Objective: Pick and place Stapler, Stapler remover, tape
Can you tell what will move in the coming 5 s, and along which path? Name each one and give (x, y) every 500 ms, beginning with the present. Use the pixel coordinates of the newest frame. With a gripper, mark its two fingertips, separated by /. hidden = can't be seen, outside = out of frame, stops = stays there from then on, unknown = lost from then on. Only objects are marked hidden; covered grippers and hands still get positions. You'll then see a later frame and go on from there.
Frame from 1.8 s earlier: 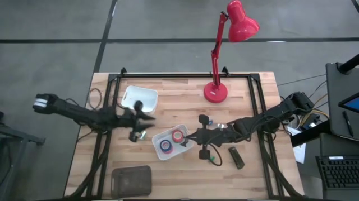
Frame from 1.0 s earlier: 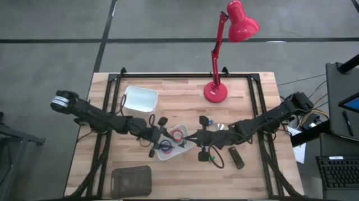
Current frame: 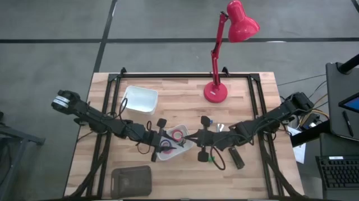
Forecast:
black staple remover: (182, 143) (182, 141) (182, 141) (181, 142) (182, 143) (182, 143) (179, 126) (161, 103) (148, 93) (146, 94) hidden
robot's left gripper: (178, 141)/(177, 147) (178, 142)/(177, 146) (178, 142)/(177, 145) (178, 143)/(178, 143) (177, 144)/(177, 144) (177, 144)/(177, 144) (177, 132)/(177, 132) (160, 106)/(160, 106) (153, 99)/(153, 99) (149, 100)/(149, 100) (146, 99)/(148, 101)
robot's right gripper: (186, 137)/(186, 137) (185, 135)/(185, 135) (185, 136)/(185, 136) (184, 136)/(184, 136) (184, 140)/(184, 139) (184, 145)/(185, 137) stops

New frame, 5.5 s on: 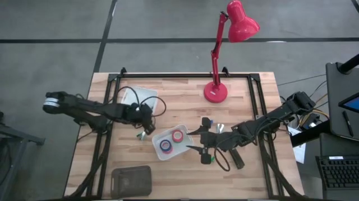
green staple remover: (141, 135) (141, 135) (141, 135) (142, 135) (142, 135) (142, 134) (144, 132) (146, 123) hidden hidden hidden
robot's left gripper: (149, 116)/(152, 120) (138, 124)/(141, 128) (134, 129)/(137, 133) (136, 131)/(139, 134) (137, 130)/(140, 134) (138, 130)/(140, 132) (141, 130)/(141, 130) (145, 124)/(145, 124) (144, 105)/(144, 105) (138, 98)/(138, 98) (136, 97)/(136, 97)

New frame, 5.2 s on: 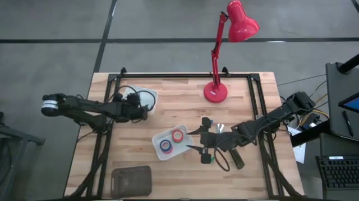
robot's left gripper: (136, 97)/(136, 97) (138, 98)/(138, 99) (140, 96)/(142, 96) (163, 106)/(165, 108) (172, 126)/(171, 133) stops
robot's right gripper: (187, 145)/(187, 135) (187, 144)/(188, 134) (193, 130)/(197, 122) (212, 121)/(219, 117) (218, 126)/(225, 122) (219, 129)/(225, 126) (219, 129)/(226, 126) (221, 129)/(226, 127) (221, 128)/(224, 127) (222, 126)/(222, 126) (218, 125)/(218, 125)

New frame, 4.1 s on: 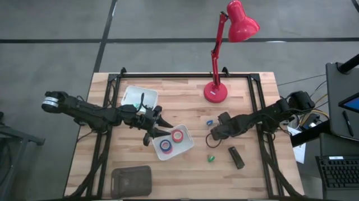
robot's left gripper: (172, 126)/(171, 133) (172, 127)/(171, 133) (174, 125)/(173, 132) (181, 129)/(180, 135) (189, 135)/(188, 142) (194, 135)/(193, 141) (194, 135)/(194, 141) (194, 135)/(194, 141) stops
robot's right gripper: (222, 128)/(223, 127) (222, 126)/(222, 126) (216, 125)/(216, 125) (209, 127)/(209, 127) (204, 132)/(204, 132) (202, 133)/(202, 133) (201, 134)/(201, 134) stops

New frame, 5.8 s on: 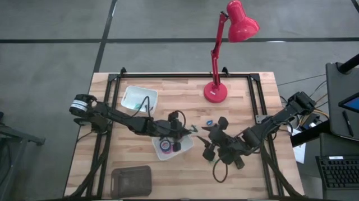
green staple remover: (194, 129) (169, 107) (145, 93) (146, 93) (145, 95) (149, 99) stops
robot's left gripper: (191, 131)/(191, 132) (166, 110)/(166, 110) (146, 95)/(146, 95) (146, 95)/(146, 96) (144, 98)/(144, 98) (143, 97)/(145, 98) (160, 108)/(160, 111) (162, 115)/(162, 118) (167, 118)/(166, 121) stops
robot's right gripper: (197, 136)/(201, 128) (198, 136)/(202, 128) (198, 135)/(202, 127) (198, 135)/(202, 128) (198, 135)/(202, 128) (198, 135)/(202, 128) (199, 135)/(202, 128) (202, 138)/(206, 131) (228, 148)/(233, 143) (234, 161)/(239, 156) (234, 160)/(241, 155)

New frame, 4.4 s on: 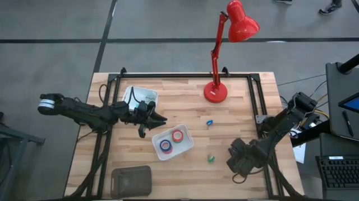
black stapler: (236, 157) (236, 157) (235, 158) (234, 158) (231, 157) (221, 151) (210, 141) (206, 140) (202, 144) (200, 145) (198, 145)
robot's left gripper: (167, 119)/(166, 122) (167, 119)/(166, 122) (167, 119)/(166, 122) (167, 119)/(167, 122) (167, 119)/(167, 122) (167, 124)/(166, 127) (185, 133)/(184, 137) (198, 147)/(197, 150) (200, 148)/(199, 151) stops
robot's right gripper: (236, 158)/(241, 154) (235, 160)/(242, 155) (234, 160)/(241, 156) (234, 160)/(240, 156) (235, 157)/(236, 155) (224, 151)/(225, 149) (214, 140)/(216, 137) (211, 138)/(212, 135) (206, 144)/(207, 142) (204, 142)/(205, 140) (202, 142)/(203, 140)

